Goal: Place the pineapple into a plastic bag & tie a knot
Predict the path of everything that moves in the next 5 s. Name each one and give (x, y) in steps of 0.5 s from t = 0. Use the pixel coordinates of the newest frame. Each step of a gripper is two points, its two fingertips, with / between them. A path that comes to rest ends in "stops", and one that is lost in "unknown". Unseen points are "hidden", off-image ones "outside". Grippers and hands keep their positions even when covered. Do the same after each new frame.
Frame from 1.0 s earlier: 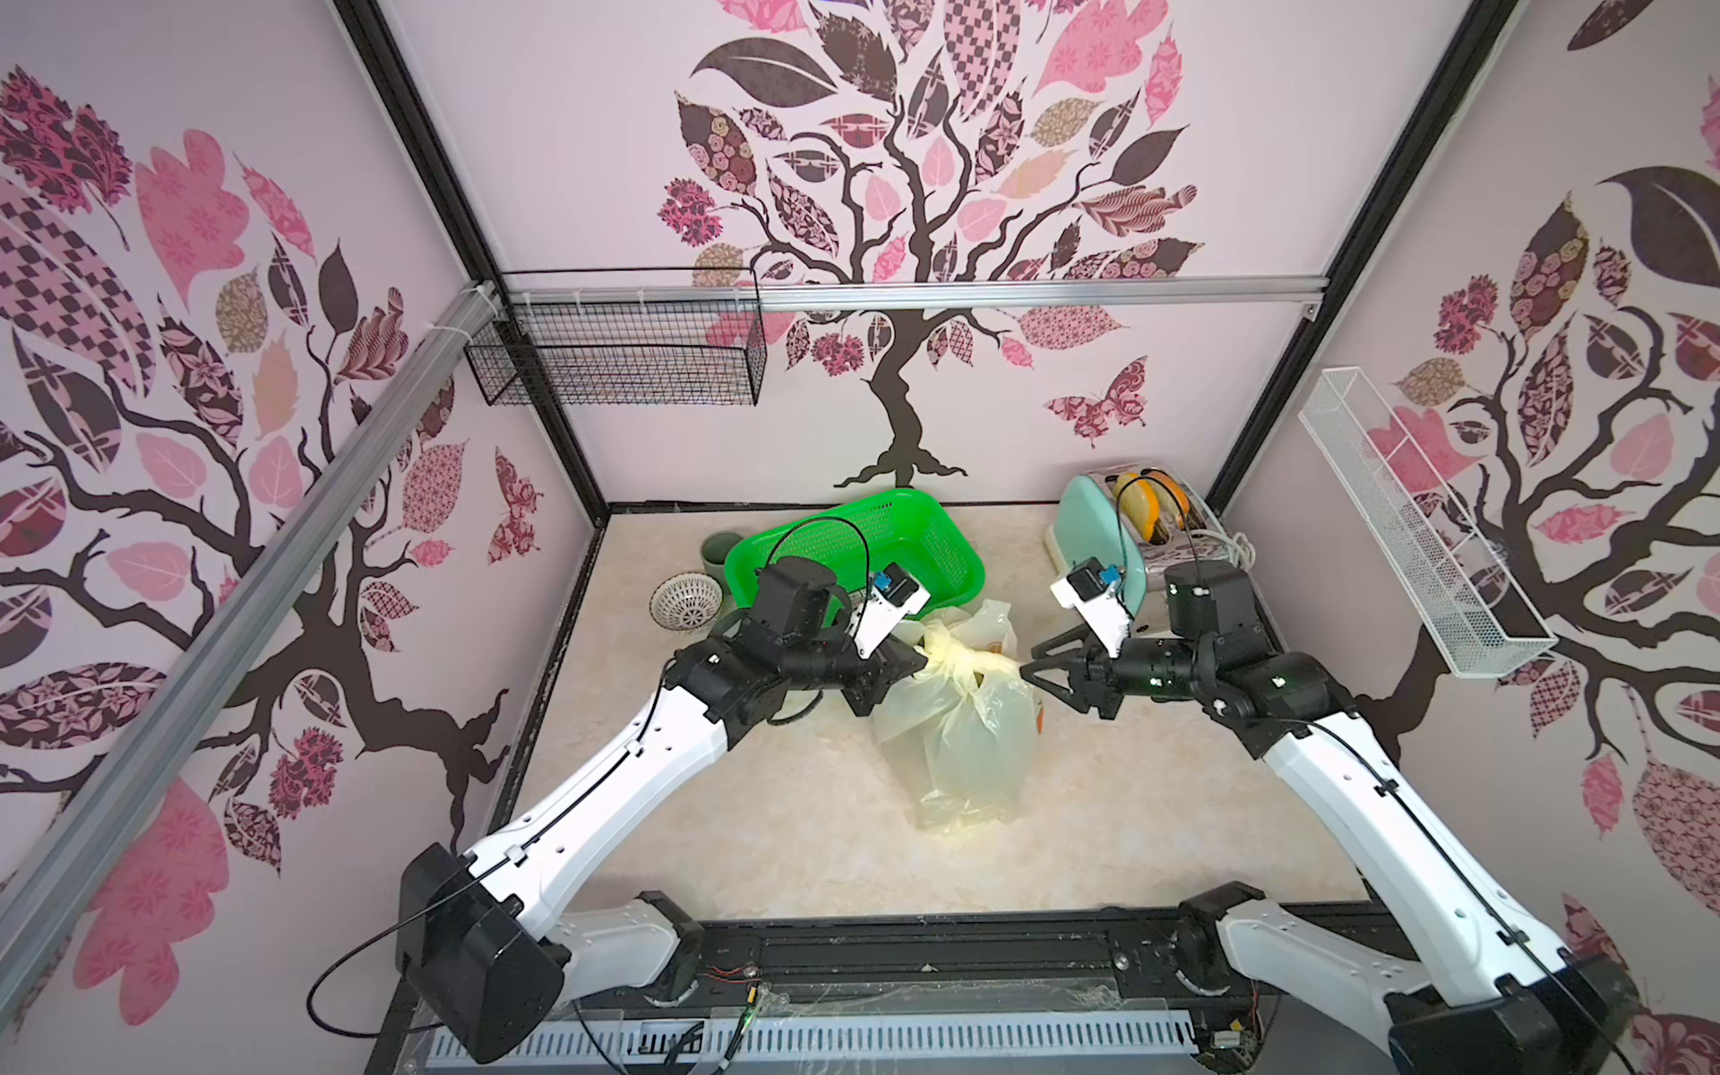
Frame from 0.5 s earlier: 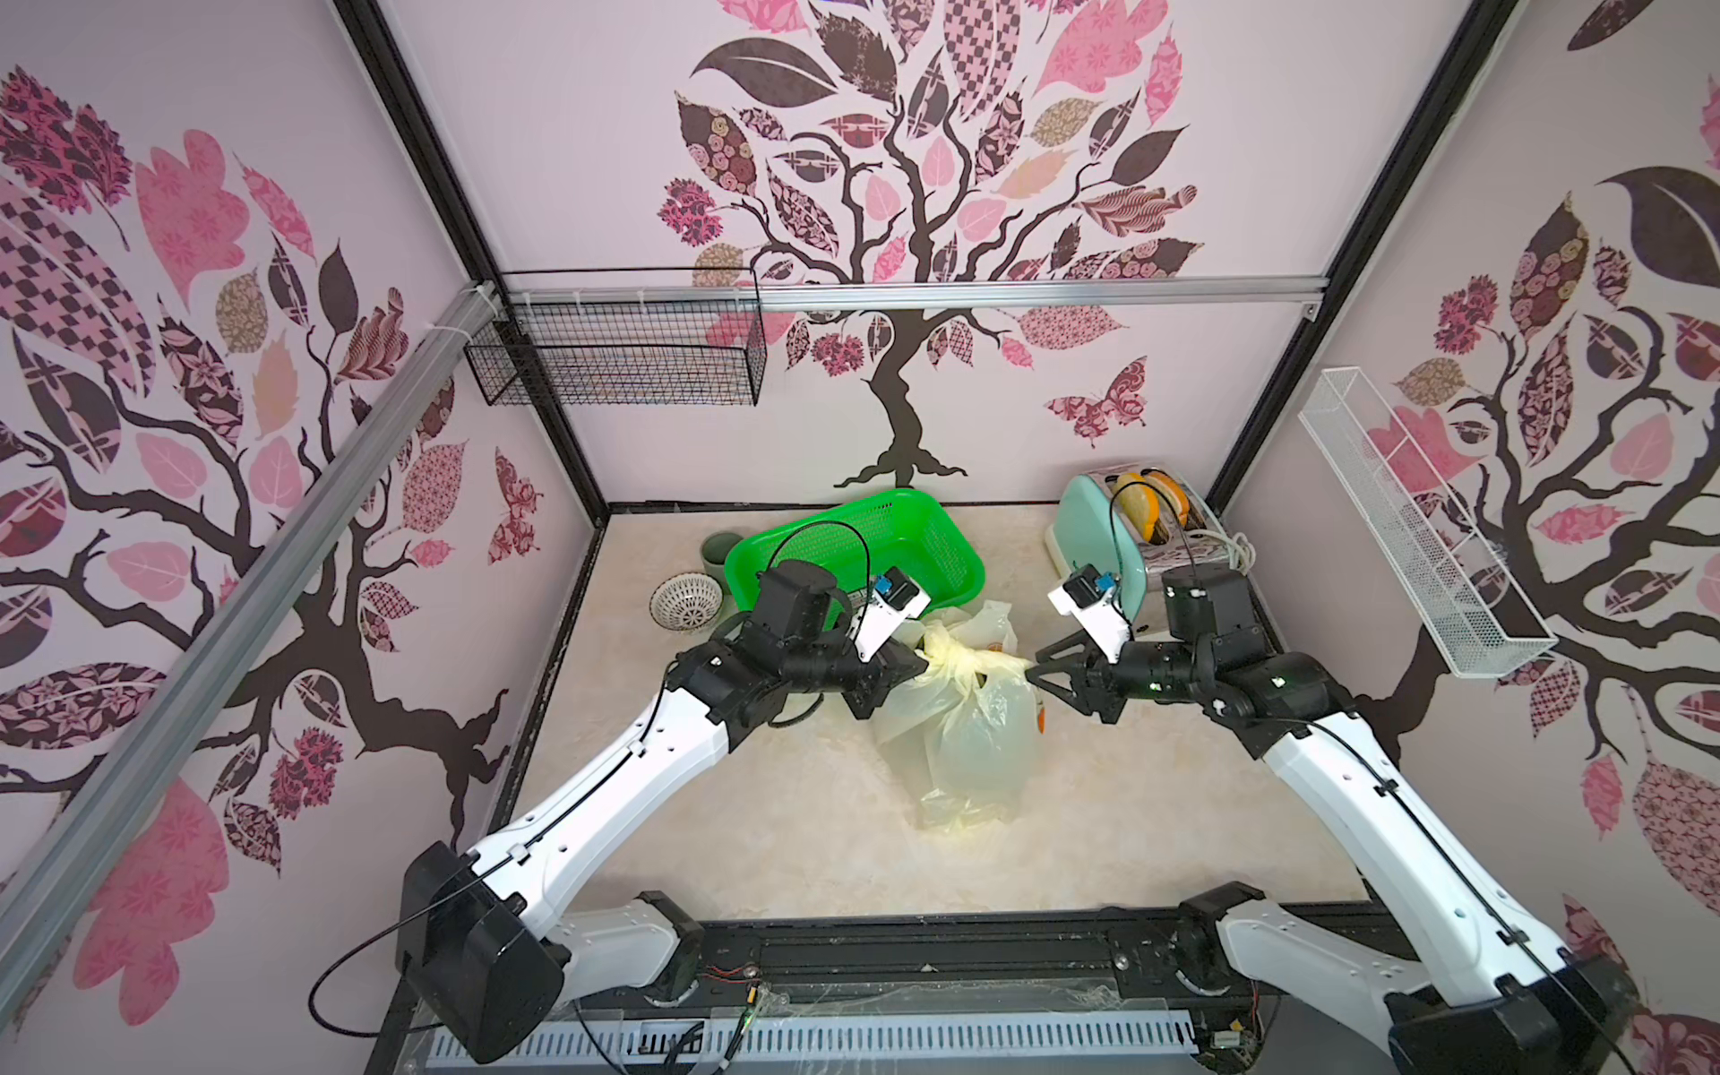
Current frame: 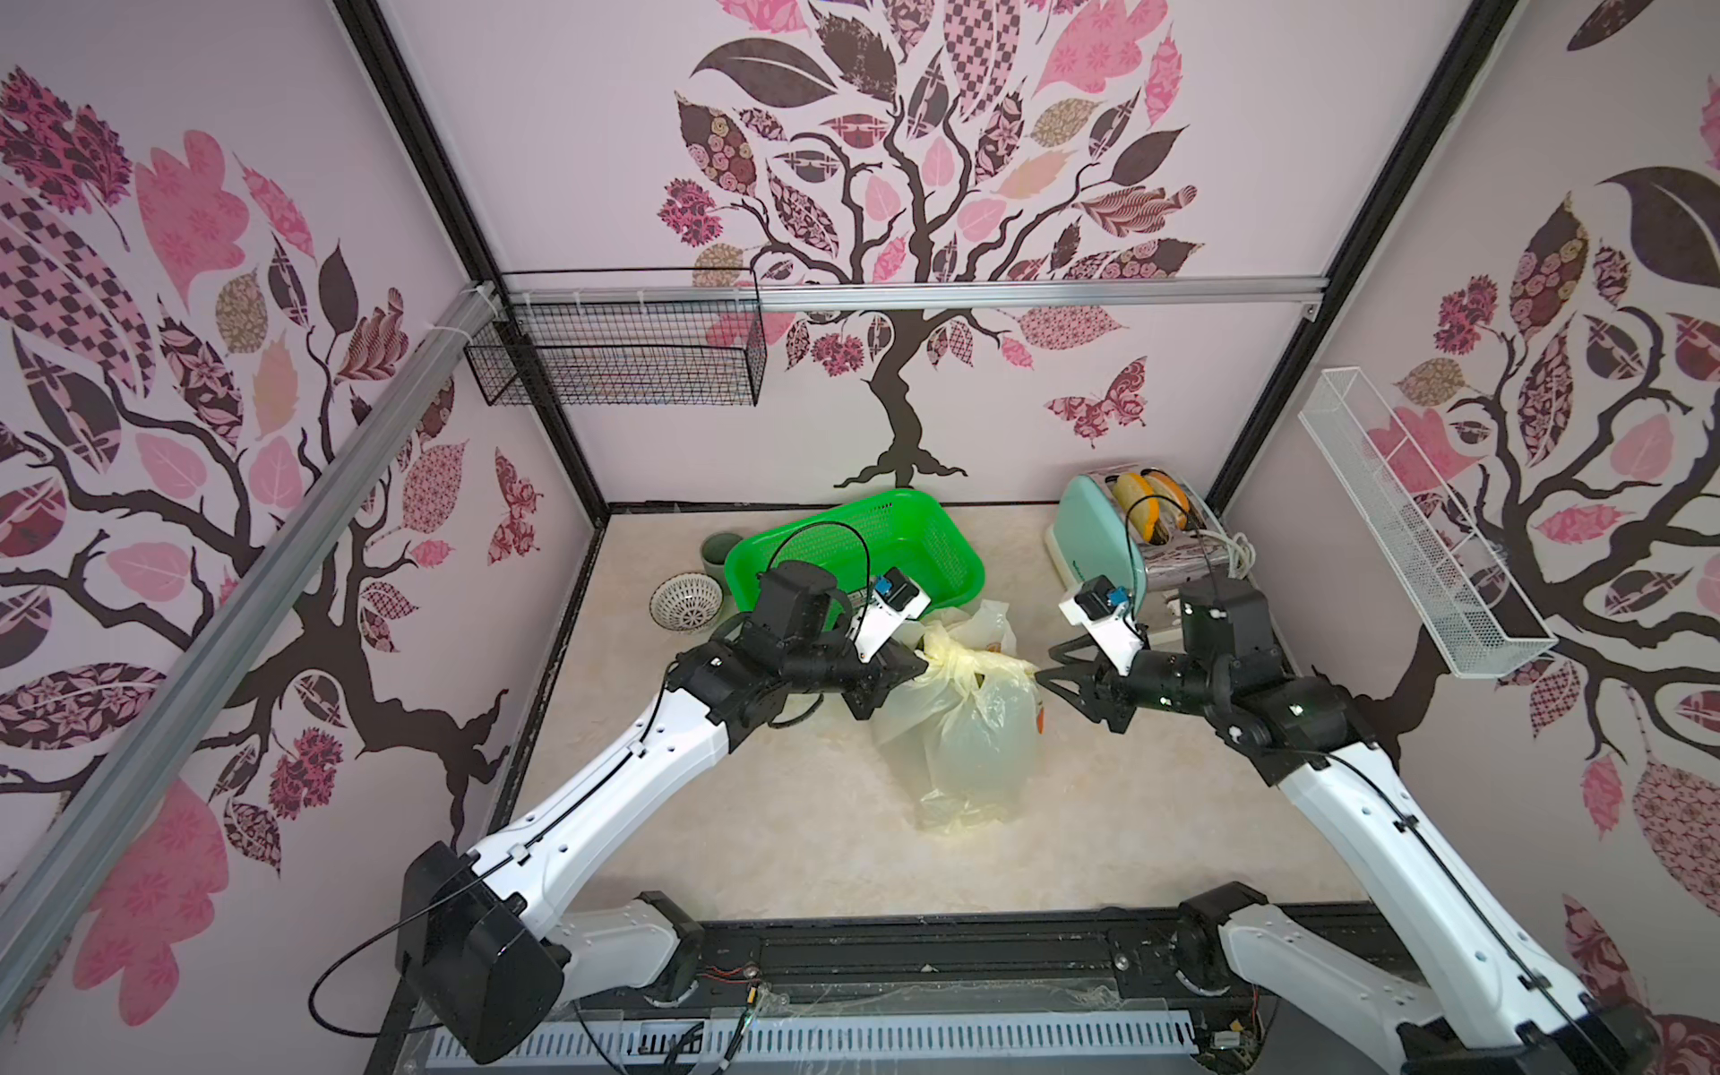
robot's left gripper: (925, 665)/(925, 666) (924, 668)/(925, 669) (924, 668)/(925, 669) (924, 668)/(925, 669) (924, 668)/(924, 669) (924, 654)/(924, 655) (897, 657)/(898, 658) (862, 690)/(863, 691) (841, 690)/(842, 691) (838, 713)/(840, 713) (780, 737)/(781, 736)
robot's right gripper: (1037, 676)/(1050, 654) (1035, 684)/(1048, 661) (1015, 678)/(1024, 656) (1019, 672)/(1026, 653) (1019, 670)/(1026, 652) (1012, 658)/(1013, 657) (1030, 651)/(1030, 651) (1053, 655)/(1053, 655) (1048, 660)/(1048, 660) (1055, 654)/(1056, 654) (1112, 653)/(1113, 653)

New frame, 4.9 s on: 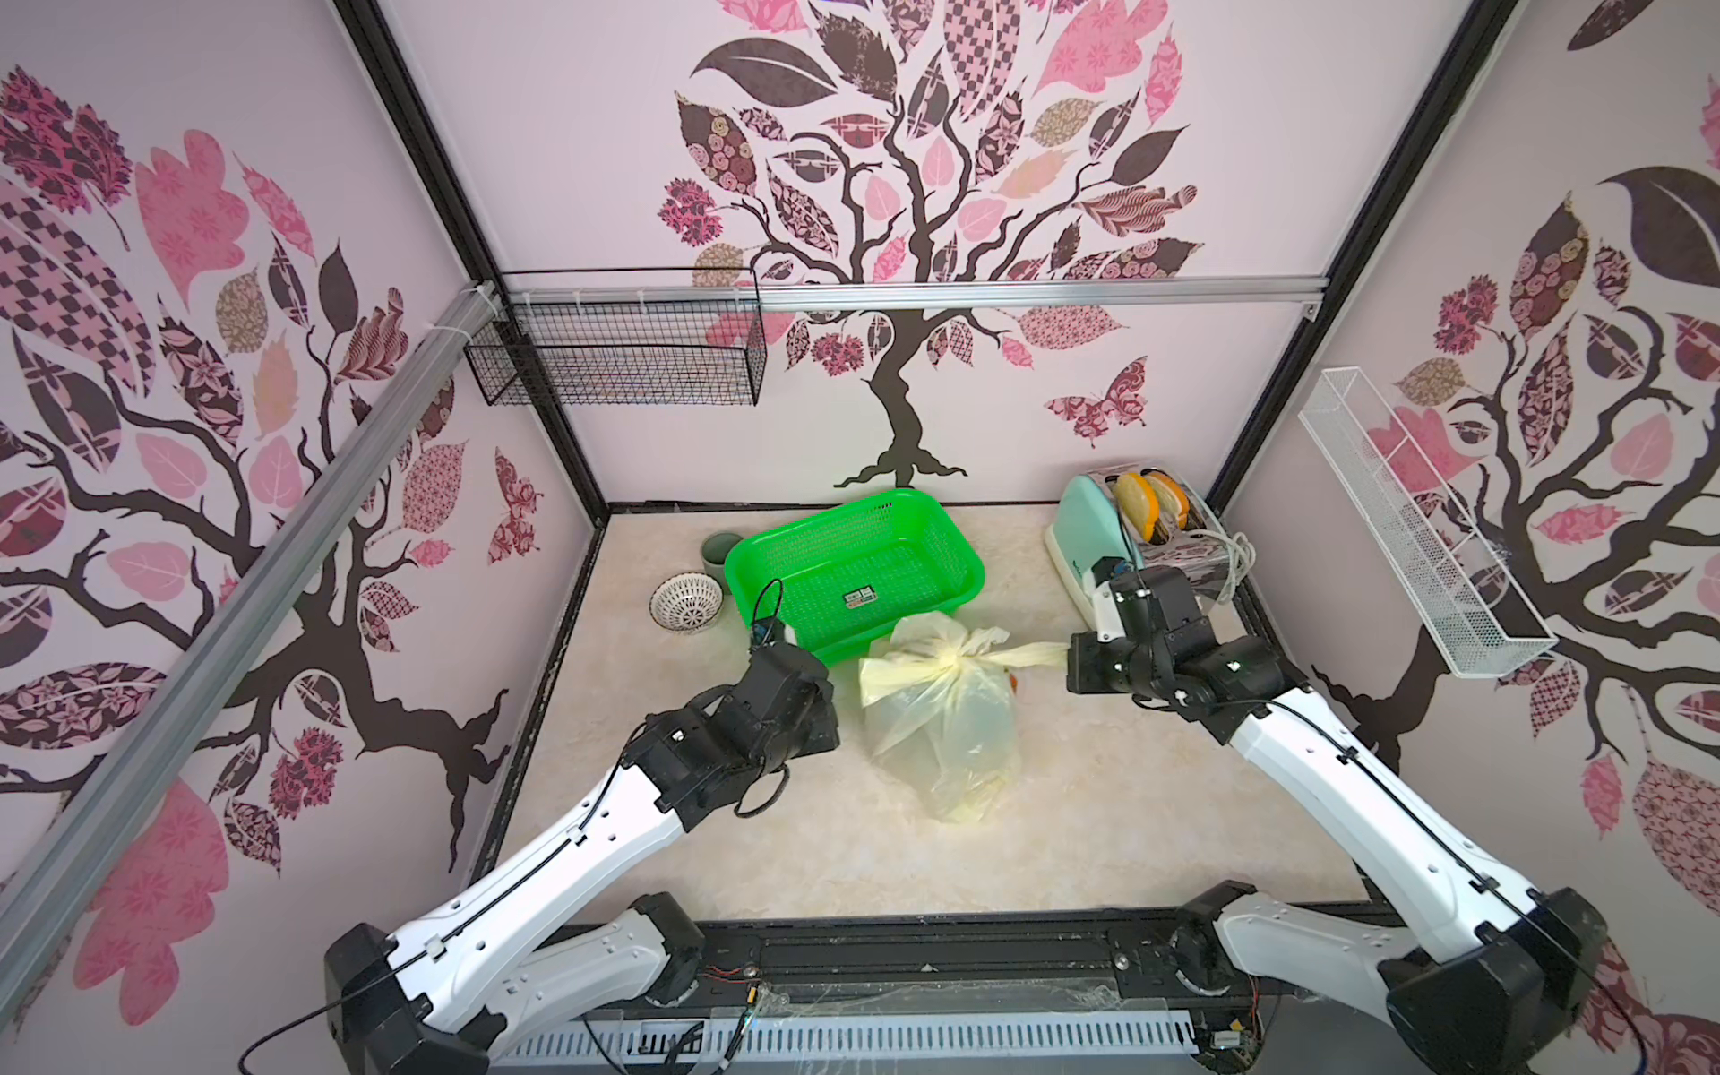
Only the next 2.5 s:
pale yellow plastic bag with pineapple: (943, 715) (986, 653) (1004, 654) (1021, 655) stops
robot's left gripper: (820, 709)/(821, 709) (773, 725)/(781, 724) (784, 688)/(807, 686) (747, 663)/(789, 656) (626, 702)/(694, 683) (657, 660)/(719, 650)
robot's right gripper: (1073, 654)/(1074, 654) (1100, 650)/(1116, 651) (1089, 640)/(1134, 643) (1173, 659)/(1224, 690) (1155, 702)/(1208, 724) (1100, 641)/(1159, 647)

